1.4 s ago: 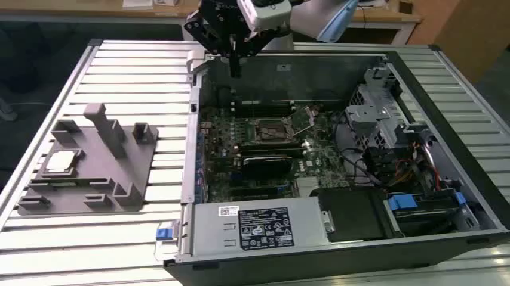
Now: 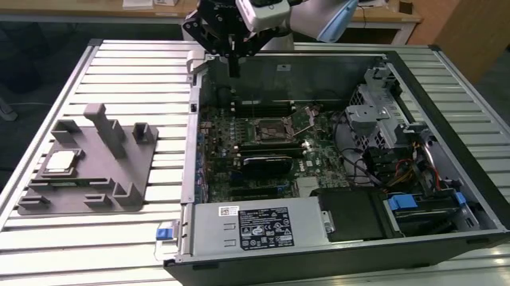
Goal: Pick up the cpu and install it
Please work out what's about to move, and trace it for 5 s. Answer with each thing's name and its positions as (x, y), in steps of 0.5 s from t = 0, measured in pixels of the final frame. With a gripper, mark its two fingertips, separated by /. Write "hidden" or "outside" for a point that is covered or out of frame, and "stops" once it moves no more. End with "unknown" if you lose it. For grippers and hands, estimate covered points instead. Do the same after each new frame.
gripper: (234, 74)/(234, 74) (233, 74)/(233, 74) (233, 74)/(233, 74) (231, 74)/(231, 74) (229, 74)/(228, 74) (227, 74)/(227, 74) (226, 74)/(225, 74) (223, 74)/(223, 74) (220, 74)/(219, 74) (214, 74)/(213, 74) (208, 74)/(208, 74)

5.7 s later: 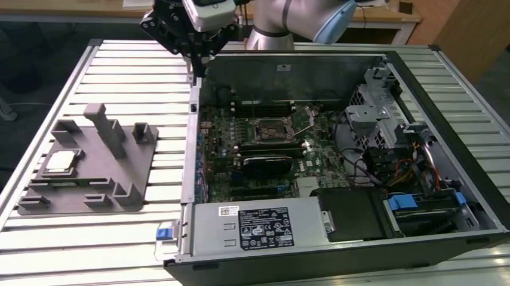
gripper: (200, 74)/(199, 74) (192, 74)/(191, 74) (184, 74)/(184, 74) (176, 74)/(175, 74) (166, 74)/(166, 74) (157, 75)/(157, 75) (148, 76)/(148, 76) (141, 77)/(140, 77) (135, 78)/(135, 78) (129, 79)/(128, 79) (123, 80)/(123, 80)

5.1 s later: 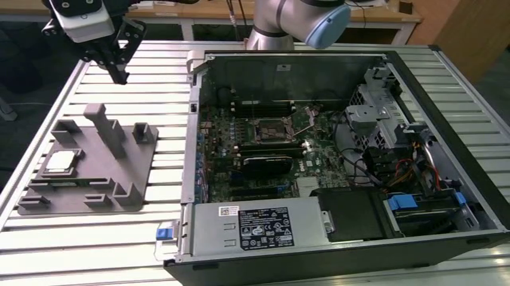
gripper: (122, 81)/(121, 81) (117, 82)/(116, 82) (112, 84)/(112, 84) (107, 85)/(107, 85) (102, 87)/(102, 87) (97, 88)/(96, 88) (90, 89)/(90, 89) (82, 91)/(82, 91) (75, 92)/(74, 92) (68, 94)/(68, 94) (63, 95)/(62, 95)

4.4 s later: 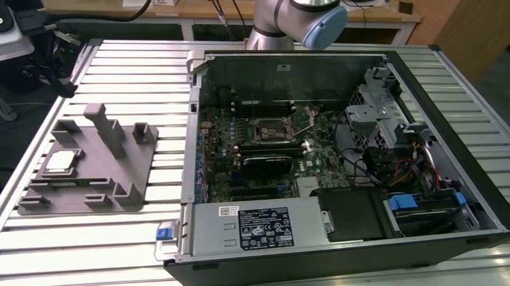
gripper: (69, 93)/(69, 93) (64, 95)/(63, 95) (59, 96)/(59, 96) (54, 98)/(54, 98) (49, 100)/(49, 100) (46, 102)/(46, 102) (44, 105)/(44, 105) (42, 109)/(42, 109) (41, 112)/(40, 112) (40, 115)/(40, 115) (40, 117)/(40, 117)

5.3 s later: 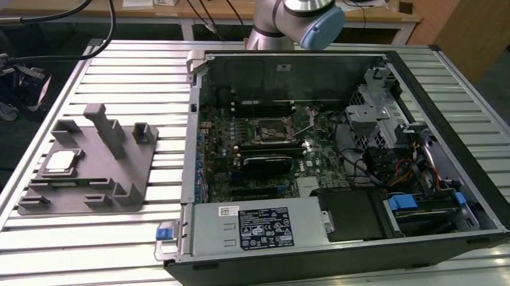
gripper: (40, 118)/(40, 118) (40, 118)/(40, 118) (40, 119)/(40, 119) (40, 120)/(40, 120) (40, 121)/(40, 121) (40, 122)/(40, 122) (40, 123)/(40, 123) (40, 125)/(40, 125) (42, 128)/(42, 128) (43, 131)/(42, 131) (43, 135)/(43, 135)

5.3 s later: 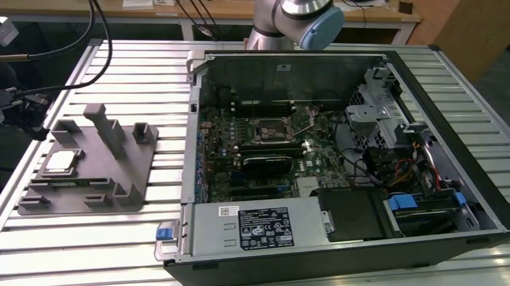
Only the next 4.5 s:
gripper: (44, 137)/(43, 137) (46, 140)/(46, 140) (48, 143)/(48, 143) (51, 146)/(51, 146) (53, 149)/(53, 149) (54, 152)/(54, 152) (55, 154)/(55, 154) (58, 156)/(57, 156) stops

